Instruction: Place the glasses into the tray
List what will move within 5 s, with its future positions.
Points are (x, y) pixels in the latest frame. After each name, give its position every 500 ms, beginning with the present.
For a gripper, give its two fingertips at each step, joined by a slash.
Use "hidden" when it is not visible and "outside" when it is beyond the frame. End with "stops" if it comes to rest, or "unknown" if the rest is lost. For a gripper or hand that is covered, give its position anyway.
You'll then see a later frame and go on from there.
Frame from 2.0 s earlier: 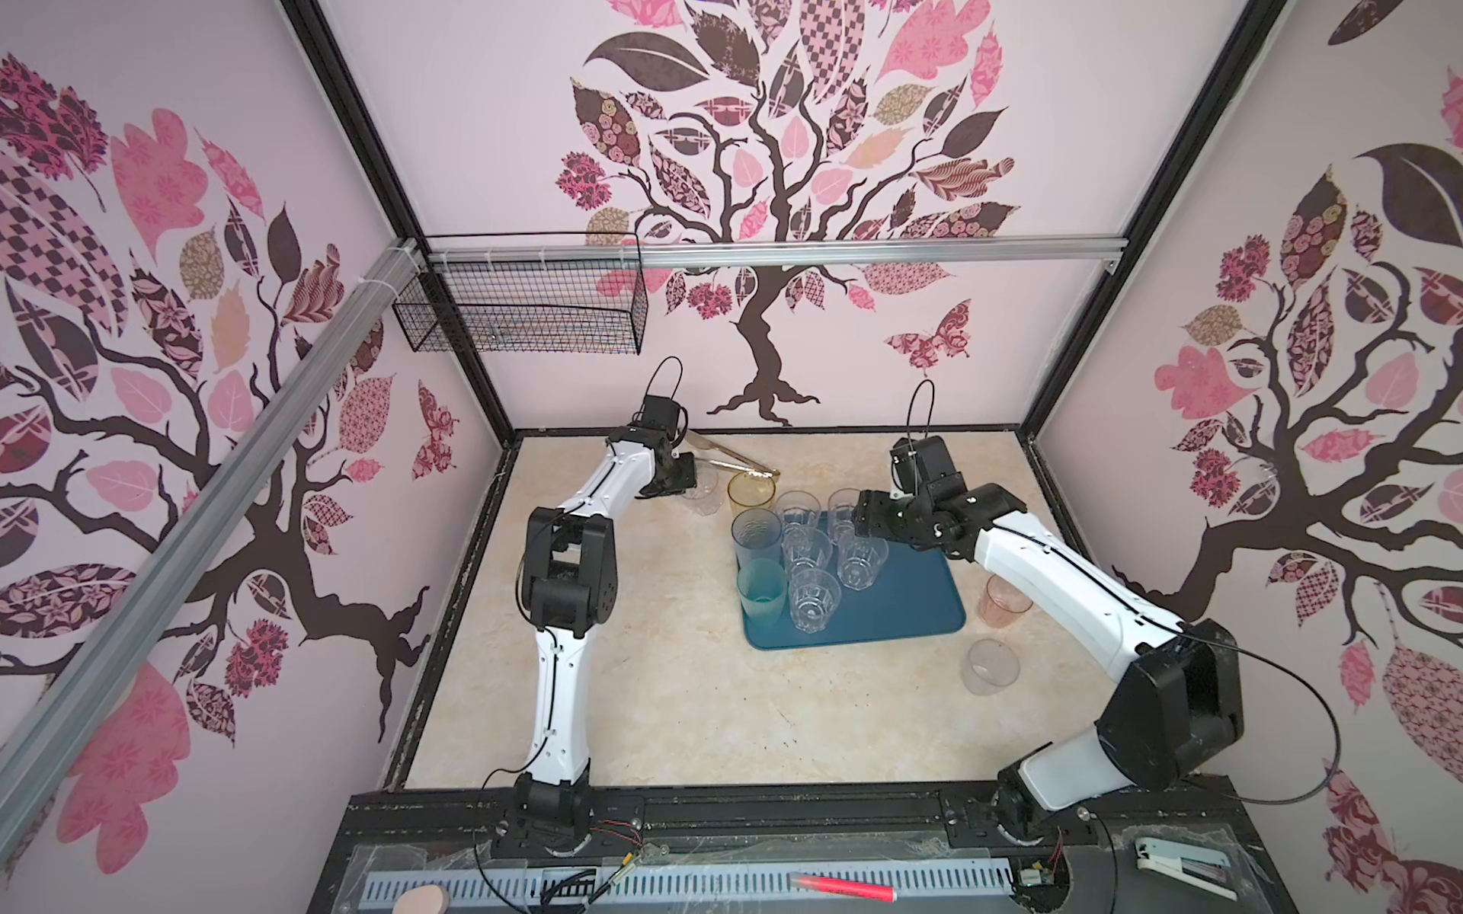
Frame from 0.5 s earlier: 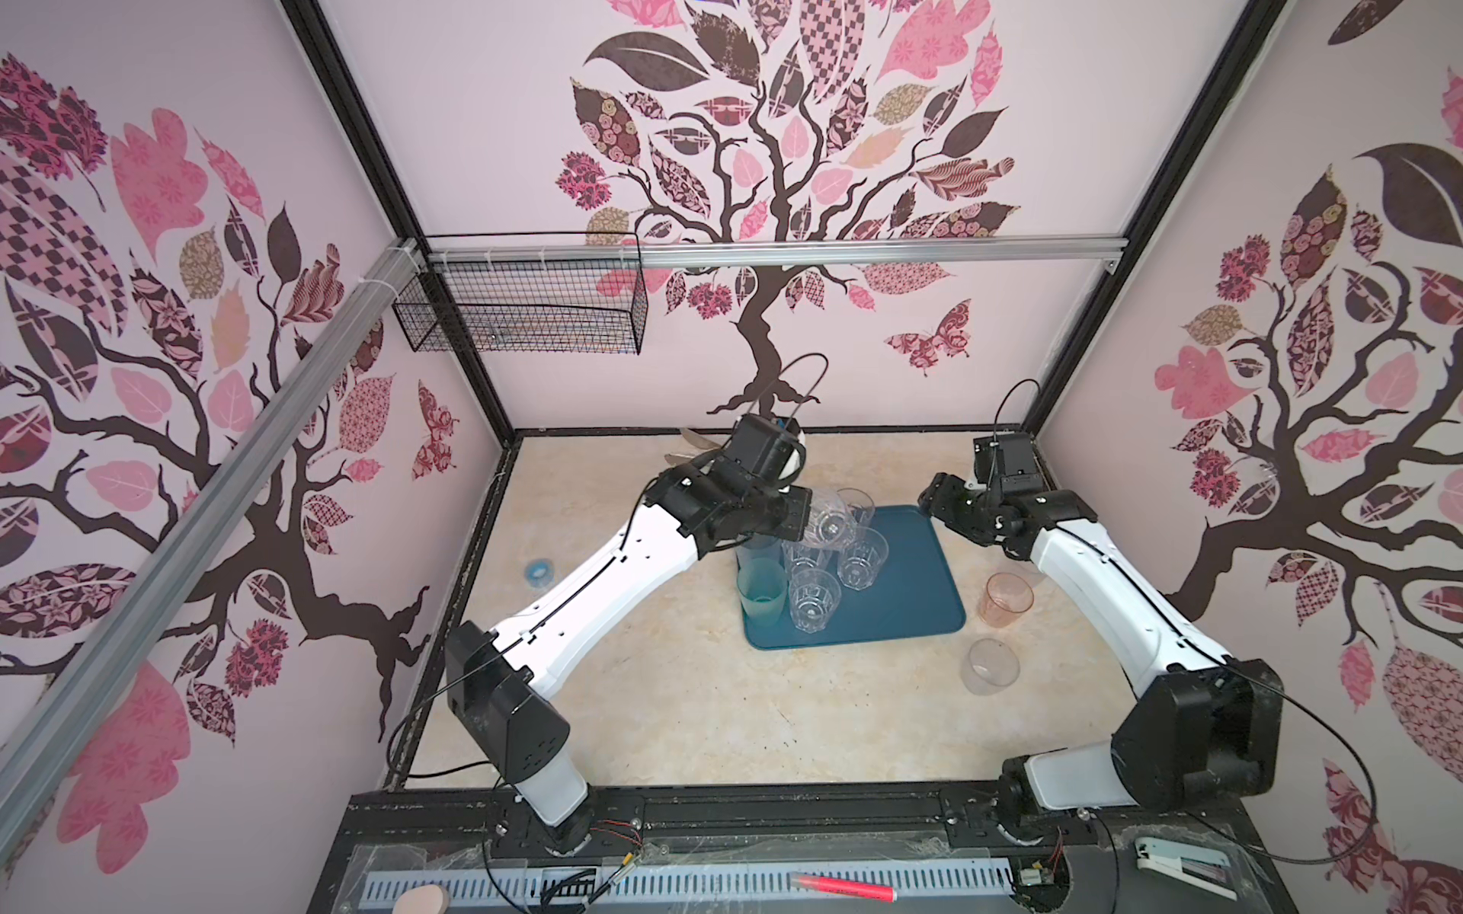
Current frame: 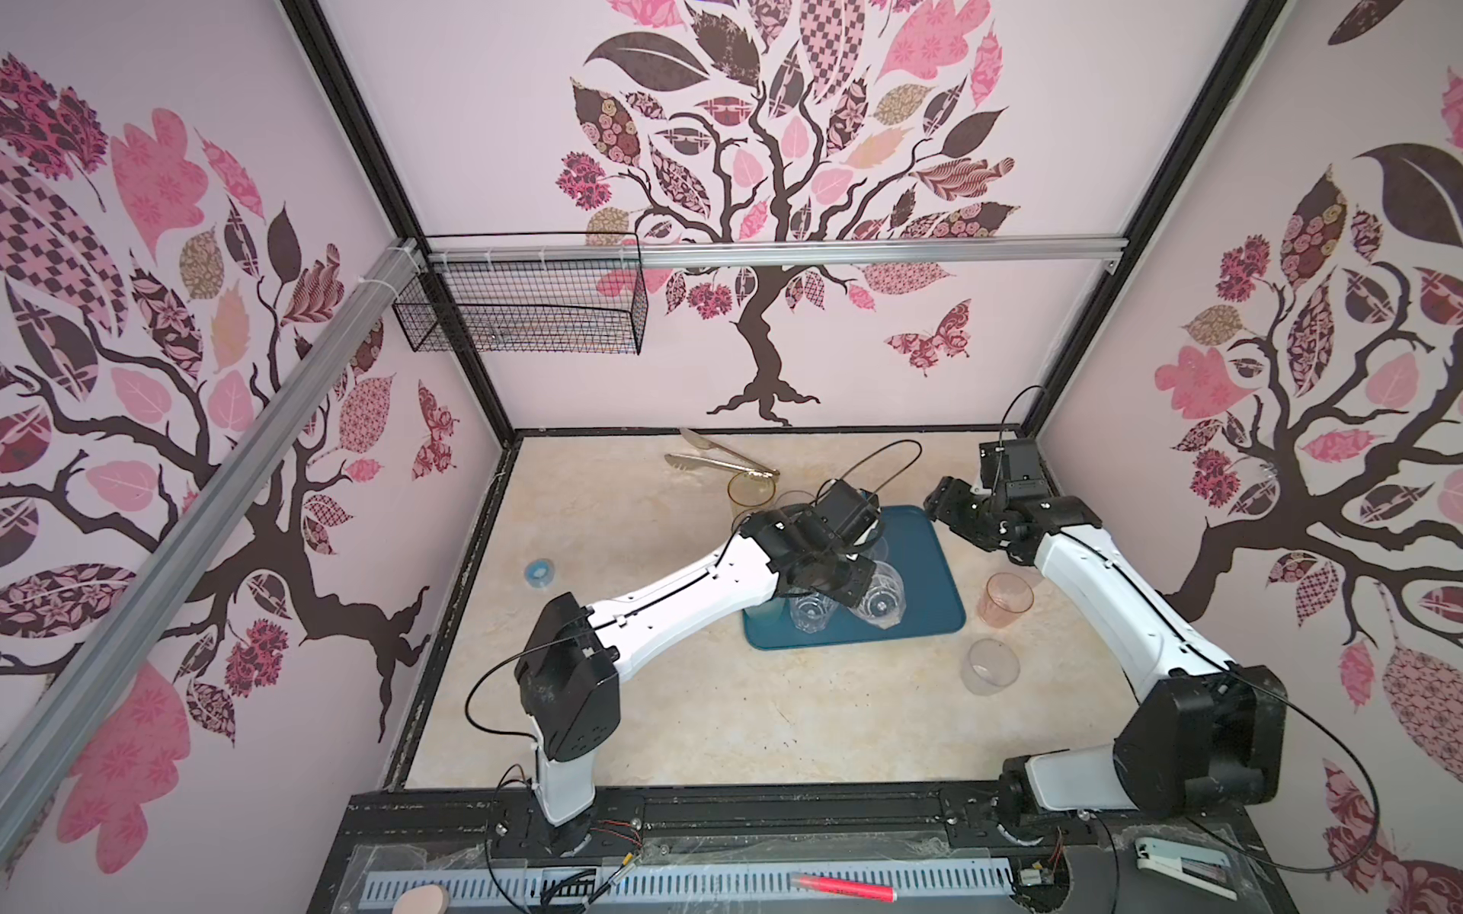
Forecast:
blue tray: (850, 576) (850, 576) (850, 576) (850, 576) (850, 576) (850, 576) (850, 576) (827, 578) (786, 580) stops
clear faceted glass: (878, 594) (871, 610) (871, 608) (869, 606) (869, 606) (869, 606) (869, 606) (844, 606) (798, 610) stops
teal glass: (761, 592) (761, 592) (761, 592) (761, 592) (761, 592) (761, 592) (761, 592) (736, 590) (690, 587) stops
clear faceted glass: (812, 599) (809, 599) (809, 599) (809, 599) (809, 599) (809, 599) (809, 599) (784, 599) (738, 601) stops
clear faceted glass: hidden hidden hidden hidden hidden hidden (805, 555) (784, 555) (743, 555) stops
clear faceted glass: (860, 558) hidden hidden (860, 558) (860, 558) (860, 558) (860, 558) (839, 555) (798, 560) stops
clear faceted glass: (795, 516) (795, 516) (795, 516) (795, 516) (795, 516) (795, 516) (795, 516) (777, 516) (743, 516) (743, 516) hidden
clear faceted glass: hidden (848, 514) (848, 514) (848, 514) (848, 514) (848, 514) (848, 514) (830, 514) (795, 519) stops
robot's left gripper: (851, 578)/(854, 580) (850, 595)/(853, 597) (850, 591)/(852, 593) (853, 571)/(865, 580) (775, 493)/(795, 501) (721, 498)/(742, 503) (722, 502)/(743, 507) (725, 503)/(745, 508) (726, 504)/(746, 509) (733, 498)/(758, 504) (760, 518)/(785, 526)
robot's right gripper: (926, 501)/(961, 521) (926, 501)/(960, 521) (924, 504)/(956, 524) (922, 505)/(956, 524) (921, 522)/(959, 540) (918, 534)/(960, 555) (910, 549)/(948, 570) (888, 554)/(927, 574) (853, 567)/(892, 584) (950, 507)/(997, 526) (979, 530)/(1022, 553)

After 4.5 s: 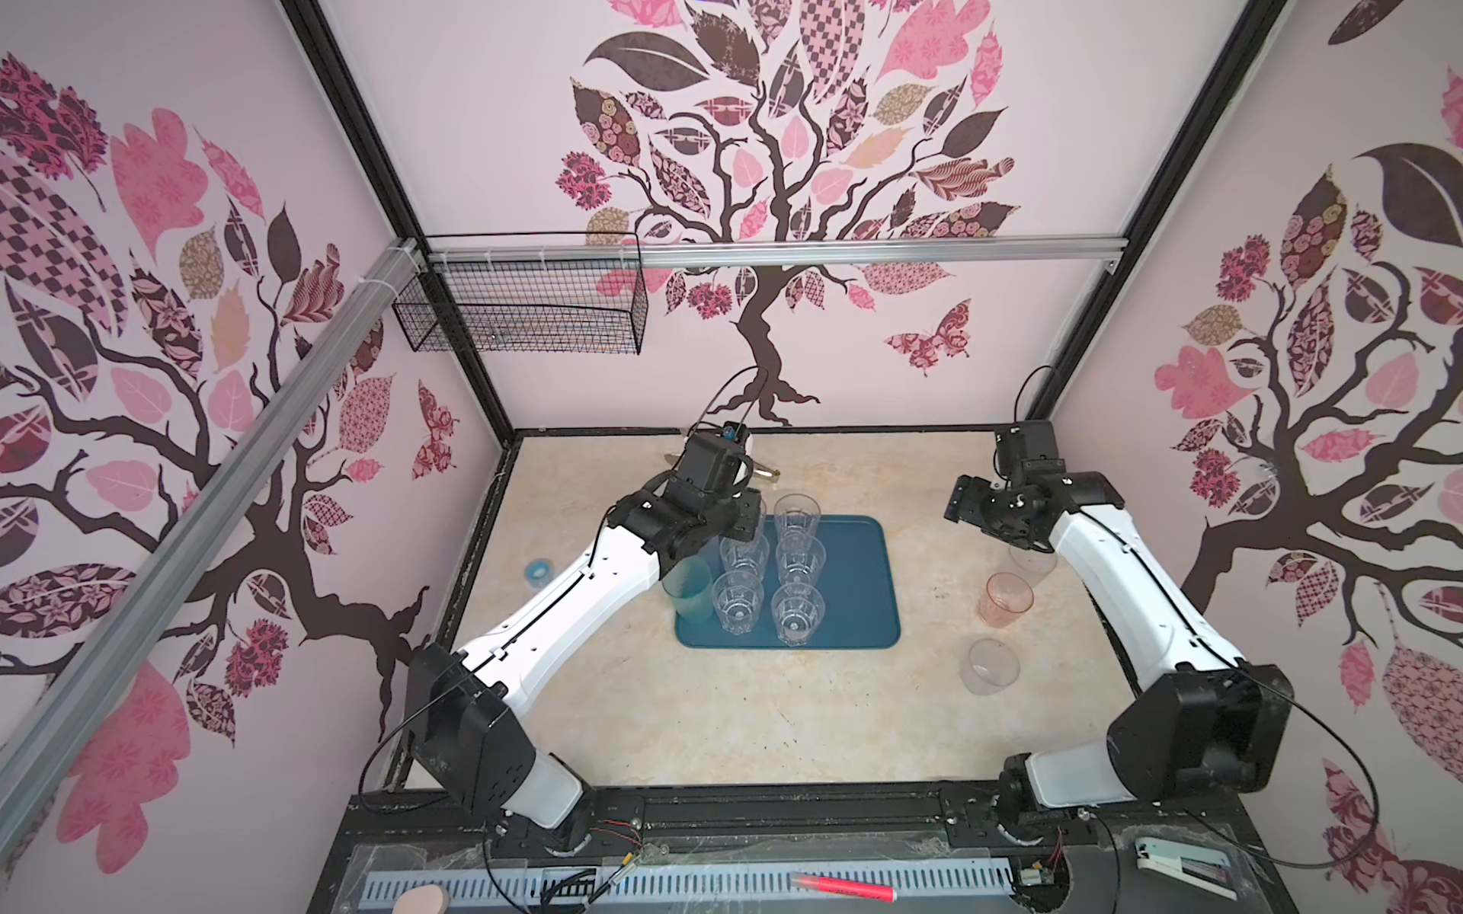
tall frosted glass: (1029, 560) (1029, 560) (1029, 560) (1029, 560) (1029, 560) (1023, 555) (997, 539) (939, 510) (873, 539) (850, 530) (846, 528)
robot's left gripper: (733, 498)/(758, 504) (760, 518)/(785, 526) (765, 533)/(790, 542) (766, 537)/(791, 546) (766, 537)/(791, 546) (766, 537)/(791, 546) (754, 536)/(780, 544) (679, 508)/(706, 511) (678, 513)/(705, 514) stops
robot's right gripper: (950, 507)/(997, 526) (979, 530)/(1022, 553) (981, 547)/(1025, 569) (981, 529)/(1018, 546) (987, 532)/(1011, 544) (989, 541)/(1005, 549) (994, 542)/(998, 544) (919, 500)/(922, 501) (855, 534)/(859, 535) (831, 524)/(834, 524) (821, 521)/(835, 521)

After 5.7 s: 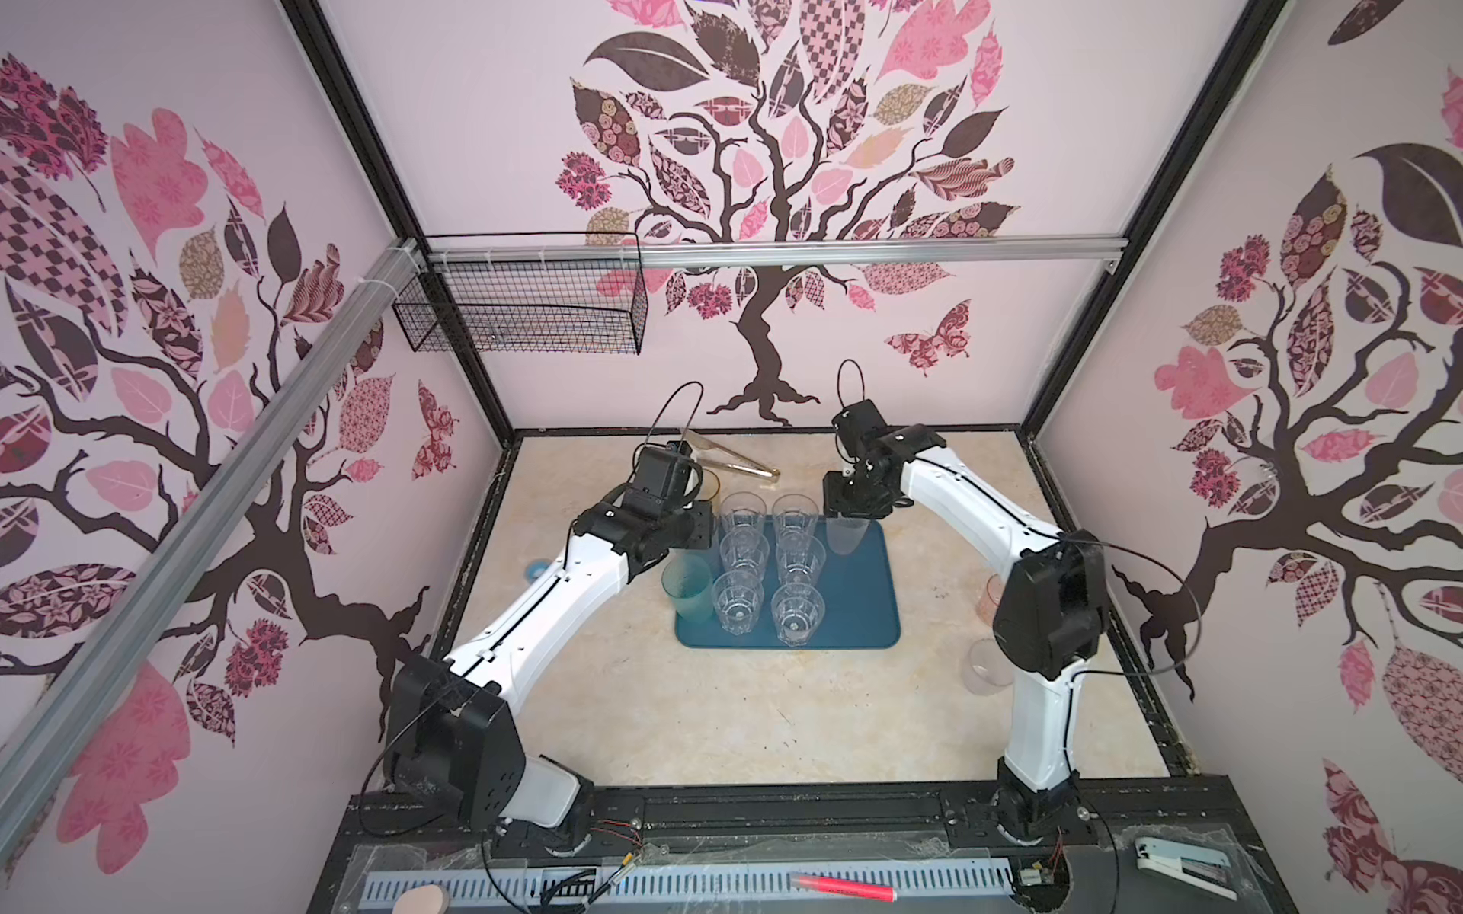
pink glass: (1003, 599) (1003, 599) (1003, 599) (1003, 599) (1003, 599) (1000, 601) (985, 598) (925, 577) (867, 580) (858, 575) (855, 574)
robot's left gripper: (686, 519)/(712, 520) (758, 525)/(785, 534) (812, 565)/(836, 585) (811, 566)/(834, 585) (809, 566)/(832, 585) (808, 565)/(831, 584) (808, 566)/(831, 585) (752, 540)/(777, 552) stops
robot's right gripper: (823, 510)/(851, 512) (931, 533)/(972, 546) (983, 559)/(1023, 585) (979, 578)/(1018, 604) (977, 574)/(1013, 595) (972, 587)/(994, 600) (972, 585)/(976, 587) (894, 578)/(898, 578) (845, 577)/(849, 577) (833, 571)/(839, 570) (831, 572)/(844, 571)

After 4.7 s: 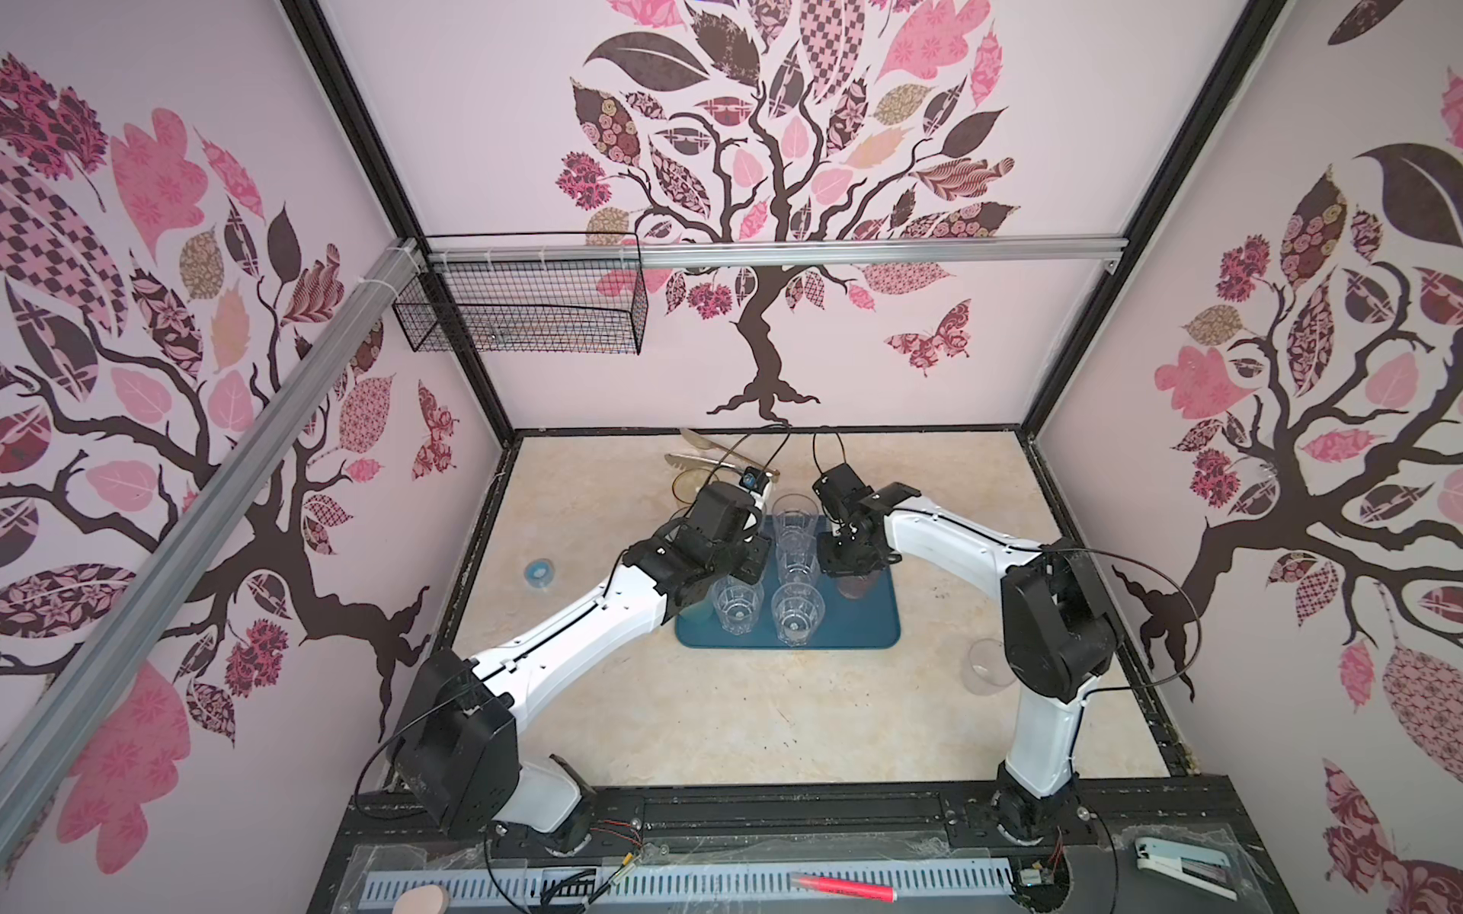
frosted glass: (990, 665) (990, 665) (990, 665) (990, 665) (988, 663) (970, 647) (927, 612) (885, 612) (860, 612) stops
robot's left gripper: (743, 531)/(770, 543) (747, 536)/(773, 547) (776, 552)/(800, 567) (813, 571)/(836, 591) (810, 569)/(834, 589) (805, 567)/(828, 587) (771, 546)/(797, 562) (748, 564)/(774, 579) (746, 564)/(772, 578) (722, 546)/(751, 558) (668, 517)/(705, 525)
robot's right gripper: (830, 569)/(842, 568) (832, 571)/(848, 570) (883, 576)/(915, 575) (945, 615)/(983, 624) (949, 649)/(981, 660) (950, 645)/(953, 646) (893, 612)/(896, 613) (847, 625)/(850, 625) (836, 616)/(839, 616) (821, 603)/(854, 600) (877, 518)/(926, 526)

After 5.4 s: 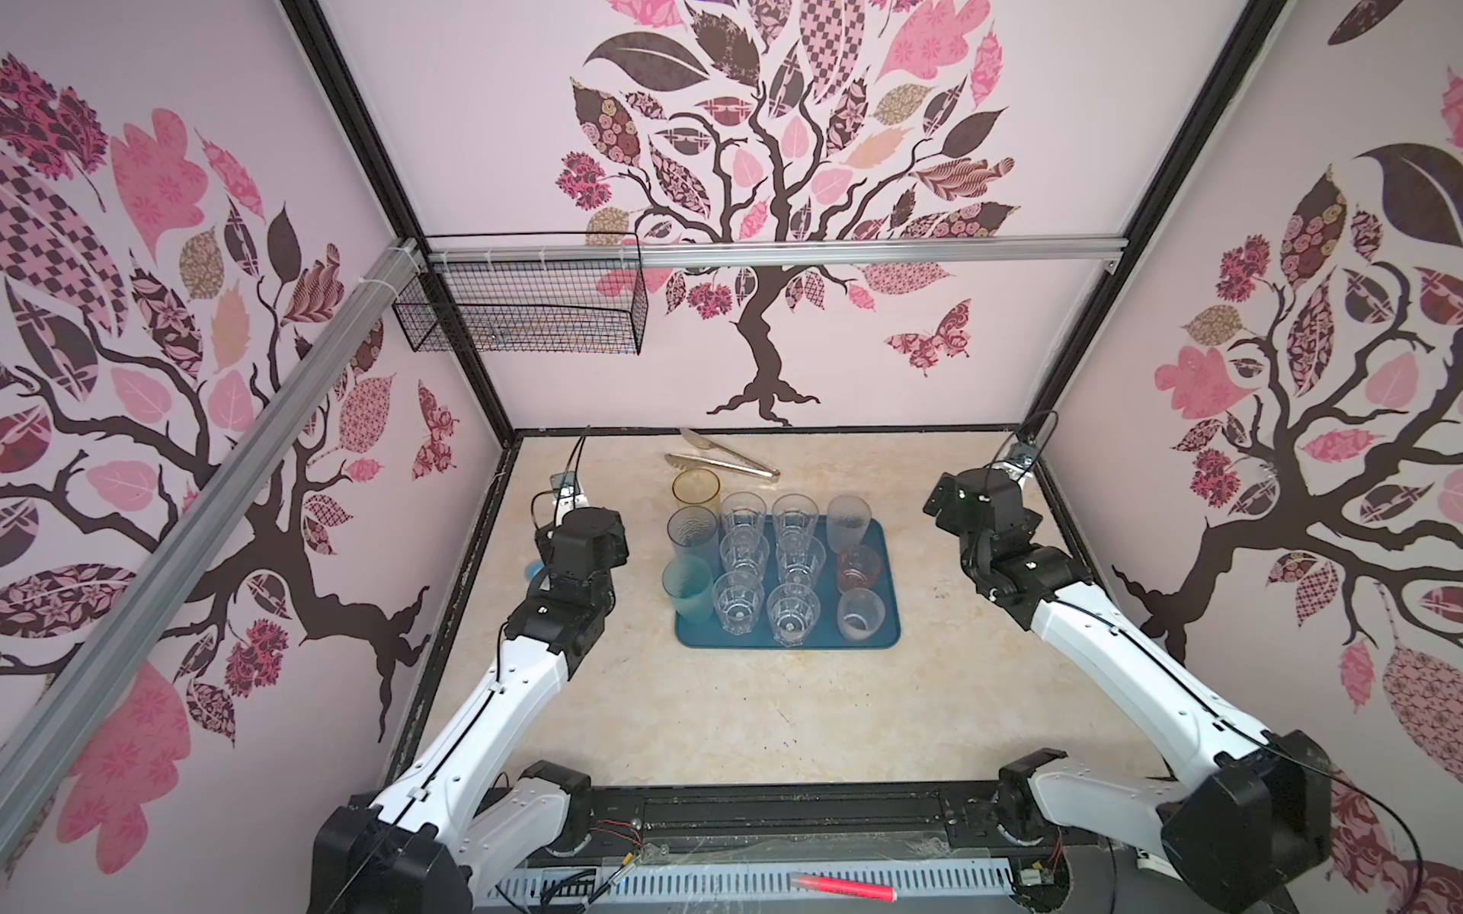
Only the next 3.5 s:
robot's left gripper: (560, 522)/(604, 512) (520, 560)/(561, 542) (518, 571)/(556, 553) (537, 559)/(575, 544) (539, 558)/(593, 543) stops
robot's right gripper: (948, 480)/(1007, 506) (994, 522)/(1051, 553) (980, 528)/(1036, 552) (966, 544)/(1022, 564) (952, 544)/(1007, 558) stops

